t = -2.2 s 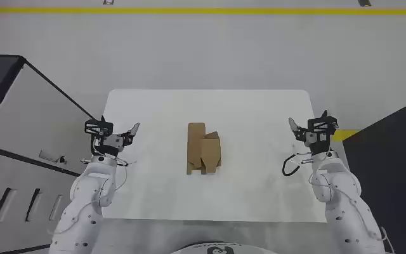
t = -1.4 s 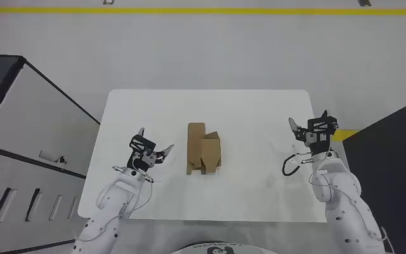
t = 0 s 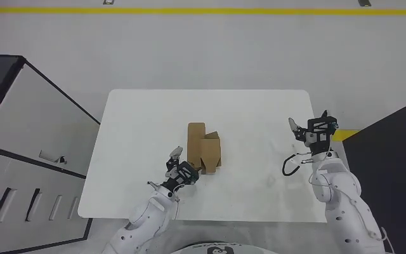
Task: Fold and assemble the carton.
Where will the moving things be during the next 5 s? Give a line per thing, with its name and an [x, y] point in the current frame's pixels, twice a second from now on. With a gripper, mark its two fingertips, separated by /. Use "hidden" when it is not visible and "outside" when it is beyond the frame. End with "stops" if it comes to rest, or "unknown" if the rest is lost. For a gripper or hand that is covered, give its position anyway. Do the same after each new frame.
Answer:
brown cardboard carton: [204, 150] [204, 150] [204, 150] [204, 150] [204, 149] [204, 149] [204, 148] [203, 147] [208, 148] [214, 155] [220, 158]
robot's left gripper: [176, 146]/[202, 170] [180, 149]/[202, 173] [181, 150]/[203, 173] [187, 151]/[202, 169] [194, 154]/[205, 169] [195, 153]/[203, 163] [194, 153]/[202, 162] [197, 156]/[197, 157] [197, 149]/[197, 150] [207, 150]/[207, 151] [211, 149]/[211, 149]
robot's right gripper: [286, 120]/[327, 114] [286, 120]/[327, 114] [286, 120]/[327, 114] [286, 120]/[327, 114] [286, 120]/[327, 114] [286, 120]/[327, 114] [286, 120]/[327, 114] [286, 120]/[327, 114] [286, 120]/[327, 114] [286, 120]/[327, 114] [273, 137]/[301, 115]

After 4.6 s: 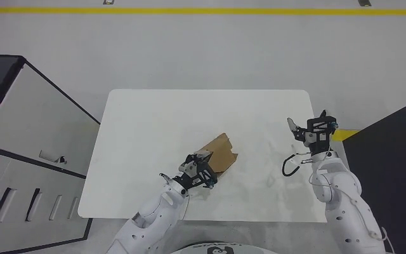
brown cardboard carton: [215, 156] [221, 158] [225, 157] [230, 156] [230, 156] [230, 157] [230, 155] stops
robot's left gripper: [207, 150]/[207, 150] [213, 148]/[213, 149] [215, 147]/[215, 147] [219, 145]/[219, 145] [219, 145]/[219, 145] [219, 145]/[219, 145] [219, 144]/[219, 144] [220, 142]/[220, 142] stops
robot's right gripper: [285, 120]/[326, 113] [271, 141]/[296, 118] [269, 151]/[282, 128] [270, 146]/[275, 132] [270, 146]/[275, 132] [273, 141]/[268, 140] [269, 144]/[263, 145] [269, 142]/[257, 147] [267, 143]/[255, 149] [262, 146]/[253, 150] [256, 150]/[250, 153]

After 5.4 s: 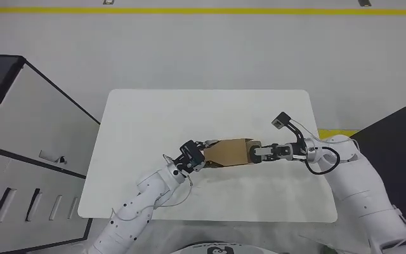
brown cardboard carton: [230, 153] [232, 155] [233, 156] [233, 157] [236, 156] [240, 153] [240, 155] [240, 159] [240, 162] [241, 165] [243, 162]
robot's left gripper: [219, 140]/[219, 141] [222, 144]/[222, 144] [223, 145]/[223, 145] [223, 145]/[223, 145] [222, 142]/[226, 148] [201, 127]/[225, 161] [195, 126]/[222, 159] [197, 127]/[222, 158] [195, 125]/[220, 154] [197, 122]/[222, 153] [196, 120]/[222, 153]
robot's right gripper: [255, 153]/[249, 156] [247, 156]/[244, 158] [243, 157]/[240, 159] [241, 157]/[239, 158] [241, 156]/[241, 156] [247, 152]/[247, 152] [248, 153]/[248, 153] [247, 160]/[247, 160] [247, 165]/[247, 165] [246, 169]/[246, 169] [249, 164]/[249, 164]

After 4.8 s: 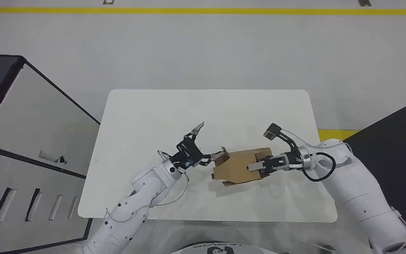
brown cardboard carton: [242, 166] [244, 156] [244, 150] [245, 144] [243, 143] [242, 141] [240, 140] [237, 139] [243, 140] [247, 142] [246, 145]
robot's left gripper: [200, 121]/[225, 153] [193, 123]/[218, 152] [203, 134]/[204, 135] [211, 141]/[211, 141] [217, 144]/[217, 144] [221, 147]/[221, 147] [226, 151]/[226, 152] [231, 153]/[231, 153] [221, 145]/[221, 146] [210, 142]/[210, 142] [214, 143]/[214, 143]
robot's right gripper: [247, 169]/[247, 169] [252, 157]/[252, 157] [251, 152]/[251, 152] [254, 144]/[254, 144] [248, 145]/[248, 145] [245, 141]/[245, 141] [243, 137]/[243, 137] [242, 137]/[242, 138] [248, 137]/[248, 137] [259, 141]/[258, 142] [256, 142]/[256, 143]

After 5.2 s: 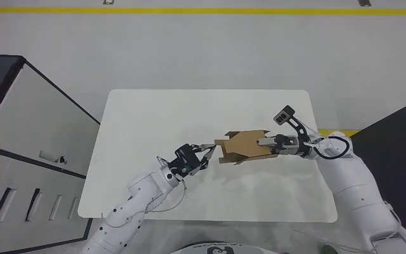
brown cardboard carton: [246, 146] [244, 146] [243, 147] [240, 147] [238, 149] [240, 150] [247, 147] [244, 140] [244, 147] [243, 150] [242, 153]
robot's left gripper: [216, 144]/[216, 144] [219, 147]/[219, 147] [224, 150]/[224, 151] [225, 154]/[225, 154] [225, 156]/[225, 156] [219, 152]/[219, 152] [218, 152]/[218, 152] [224, 156]/[224, 157] [226, 155]/[226, 155] stops
robot's right gripper: [256, 144]/[256, 144] [255, 144]/[254, 144] [247, 142]/[247, 142] [243, 142]/[243, 142] [239, 147]/[239, 148] [243, 147]/[243, 147] [251, 143]/[251, 143] [248, 136]/[248, 136] [248, 143]/[247, 143] [248, 146]/[248, 146] [243, 150]/[242, 150]

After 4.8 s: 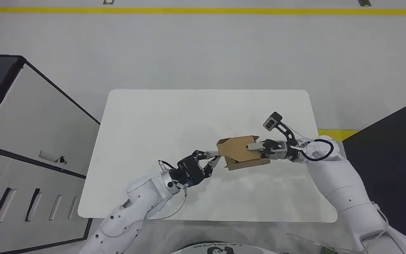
robot's left gripper: [222, 151]/[222, 152] [228, 154]/[228, 154] [228, 149]/[228, 150] [227, 156]/[227, 156] [232, 157]/[232, 157] [235, 159]/[235, 159] [235, 159]/[235, 159] [234, 158]/[234, 158] [236, 161]/[236, 161] [222, 149]/[222, 150] [215, 143]/[215, 143]
robot's right gripper: [246, 149]/[245, 149] [240, 152]/[240, 152] [245, 148]/[245, 149] [252, 140]/[251, 141] [247, 146]/[247, 146] [245, 150]/[245, 150] [247, 148]/[247, 148] [246, 150]/[245, 150] [246, 151]/[245, 151] [251, 145]/[251, 145] [250, 144]/[250, 144]

